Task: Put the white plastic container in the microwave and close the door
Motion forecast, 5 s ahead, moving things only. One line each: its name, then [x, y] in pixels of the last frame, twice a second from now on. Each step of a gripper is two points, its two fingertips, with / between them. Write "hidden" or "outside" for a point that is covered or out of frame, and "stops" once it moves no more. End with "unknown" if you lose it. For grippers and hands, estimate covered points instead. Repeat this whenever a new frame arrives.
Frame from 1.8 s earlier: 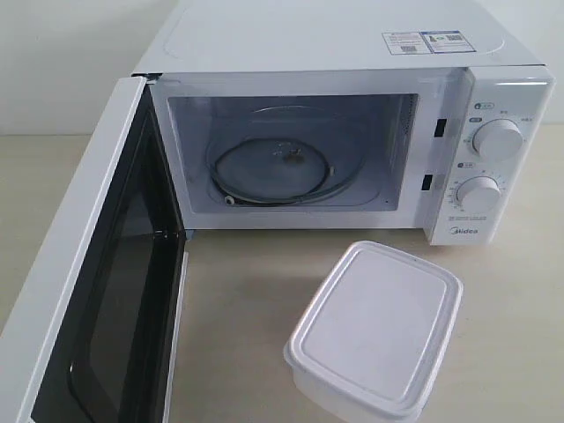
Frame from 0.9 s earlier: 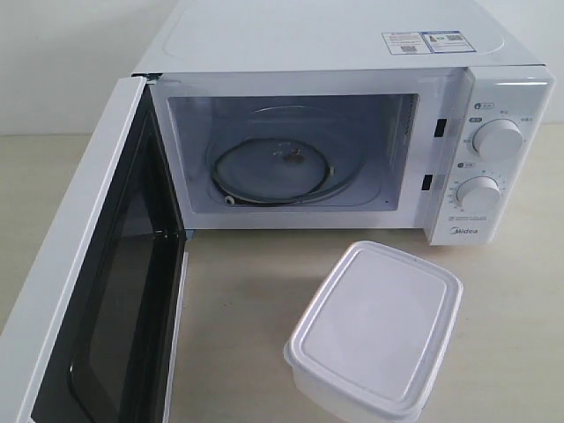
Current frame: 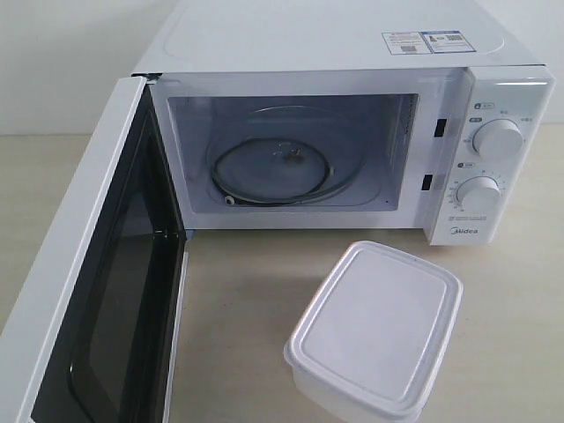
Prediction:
robot's right gripper: outside outside outside outside outside outside [543, 221]/[543, 221] [477, 285]/[477, 285] [454, 294]/[454, 294] [436, 347]/[444, 354] [444, 333]/[468, 362]

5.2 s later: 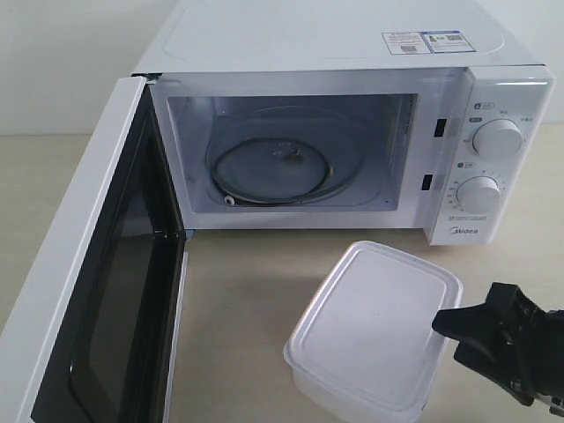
white plastic container: [373, 334] [369, 333] [359, 319] [339, 272] [309, 203] [291, 168] [287, 159] [286, 154] [282, 153] stops
robot's right gripper: [436, 320]/[459, 351] [424, 326]/[445, 354] [428, 327]/[432, 332] [392, 299]/[395, 304] [364, 231]/[367, 237] [323, 154]/[326, 160] [313, 168]/[314, 175] [311, 140]/[316, 168] [261, 181]/[263, 182] [248, 187]/[248, 187] [260, 195]/[260, 195]

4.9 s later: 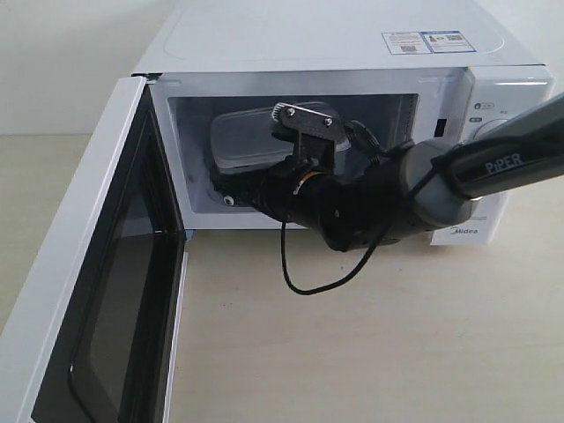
robot's right gripper: [258, 185]/[259, 185] [303, 206]/[303, 206] [339, 213]/[339, 213] [340, 213]/[340, 213] [362, 162]/[362, 162] outside outside outside outside outside outside

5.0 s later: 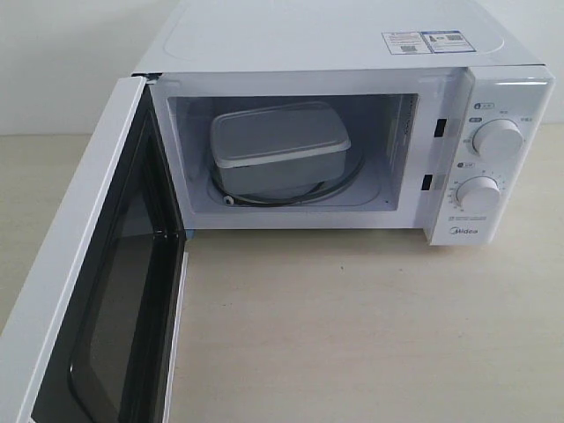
white microwave door: [104, 264] [104, 264] [104, 264] [104, 264] [104, 264] [104, 264] [104, 264] [162, 243] [234, 217] [307, 191] [305, 180]
robot's left gripper: outside outside outside outside outside outside [30, 223]/[33, 223] [173, 226]/[175, 226] [249, 165]/[252, 166] [258, 143]/[261, 144] [269, 124]/[272, 125]

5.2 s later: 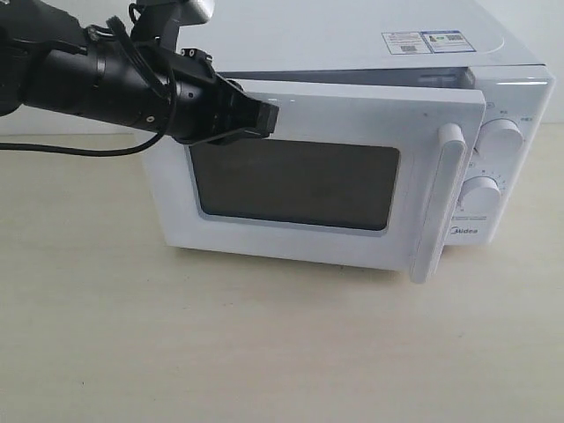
white microwave door: [304, 174] [302, 169] [301, 167] [301, 167] [301, 167] [301, 164] [300, 162] stops
robot's left gripper: [269, 124]/[272, 125] [266, 120]/[269, 121] [263, 101]/[266, 102] [181, 158]/[184, 159] [104, 214]/[107, 215] [96, 212]/[100, 213] [90, 203]/[93, 204] [84, 197]/[87, 199] stops
robot's right gripper: outside outside outside [407, 138]/[408, 138] [374, 102]/[374, 102] [385, 108]/[385, 108] [402, 101]/[402, 101] [419, 149]/[419, 149] [494, 96]/[495, 96] outside outside

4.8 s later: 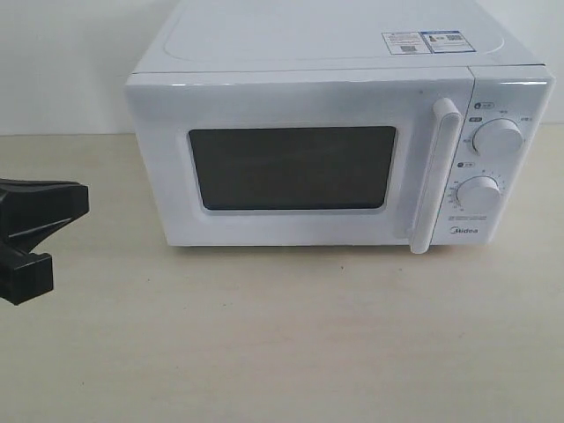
robot's left gripper: [82, 195]/[85, 196] [82, 194]/[85, 196] [82, 194]/[85, 196] [82, 194]/[85, 196] [82, 194]/[85, 196] [82, 194]/[85, 196] outside outside outside outside outside

